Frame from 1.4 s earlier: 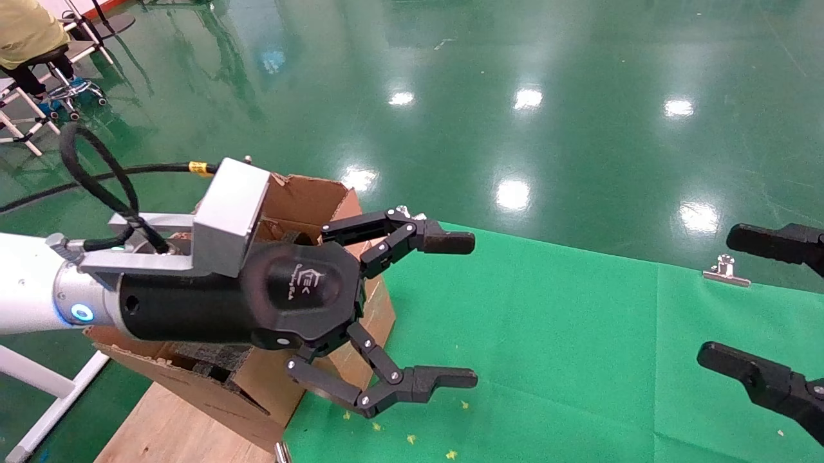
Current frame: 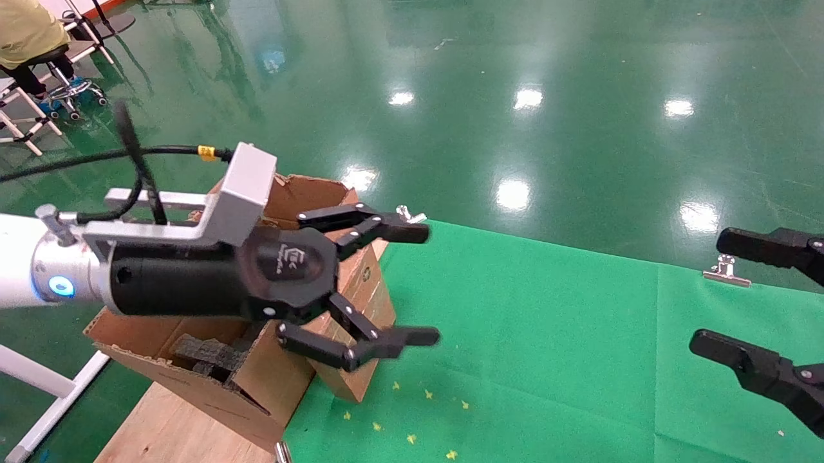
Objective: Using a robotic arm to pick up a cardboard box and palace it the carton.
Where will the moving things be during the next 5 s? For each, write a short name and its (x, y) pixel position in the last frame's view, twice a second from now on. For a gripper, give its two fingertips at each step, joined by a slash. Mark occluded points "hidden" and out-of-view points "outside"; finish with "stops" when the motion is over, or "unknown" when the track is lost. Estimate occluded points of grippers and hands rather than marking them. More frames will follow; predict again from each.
small brown cardboard box: (341, 318) (341, 318) (341, 318) (341, 318) (341, 318) (341, 318) (342, 318) (352, 300) (366, 219) (302, 236) (239, 253)
robot's left gripper: (431, 337)/(427, 251) (371, 308)/(360, 249) (345, 300)/(328, 253) (341, 294)/(316, 260) (352, 312)/(324, 280) (351, 319)/(325, 287) (351, 316)/(330, 291) (353, 303)/(343, 291) (342, 151)/(337, 146) (205, 130)/(199, 128) (173, 214)/(167, 212)

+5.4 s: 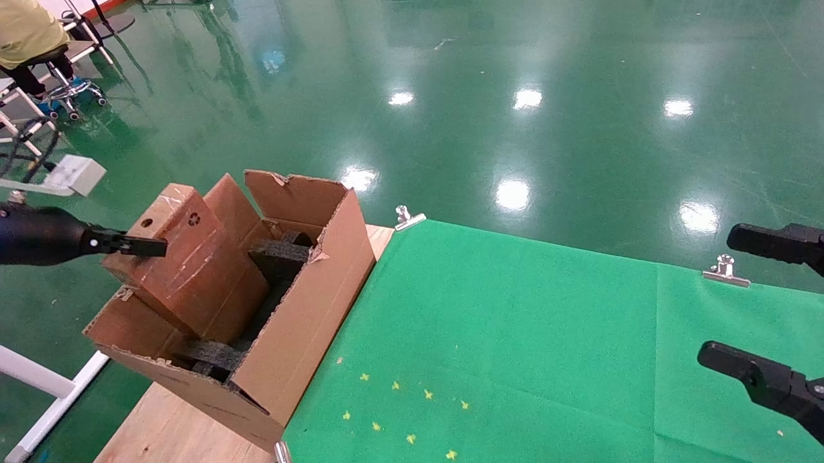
small brown cardboard box: (188, 266) (196, 288) (203, 296) (214, 305) (224, 314) (225, 315) (240, 327) (250, 334) stops
robot's left gripper: (171, 240)/(166, 238) (184, 268)/(179, 267) (189, 276)/(184, 274) (203, 284)/(199, 283) (218, 300)/(213, 299) (220, 301)/(214, 300) (226, 289)/(208, 284) (245, 237)/(214, 231) (282, 152)/(257, 160) (299, 136)/(280, 144) (336, 150)/(316, 140)

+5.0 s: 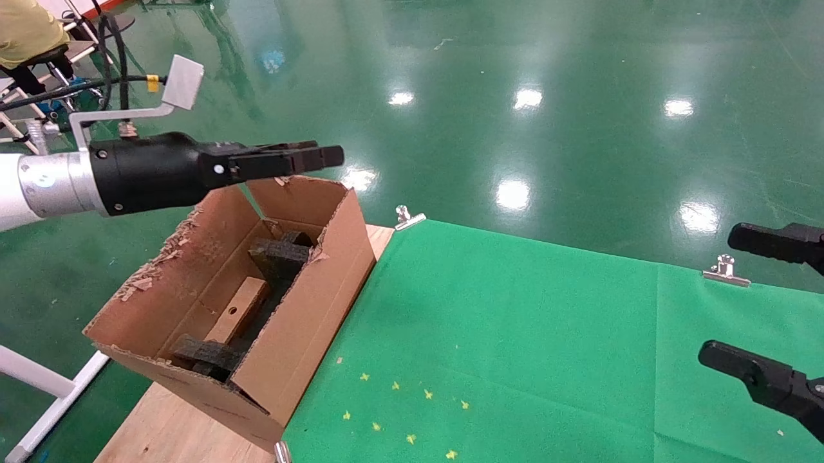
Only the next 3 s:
robot's left gripper: (336, 150)/(316, 140) (381, 187)/(363, 153) (429, 257)/(418, 190) (469, 365)/(469, 253) (472, 375)/(473, 259) (469, 368)/(469, 255) (469, 366)/(469, 254)

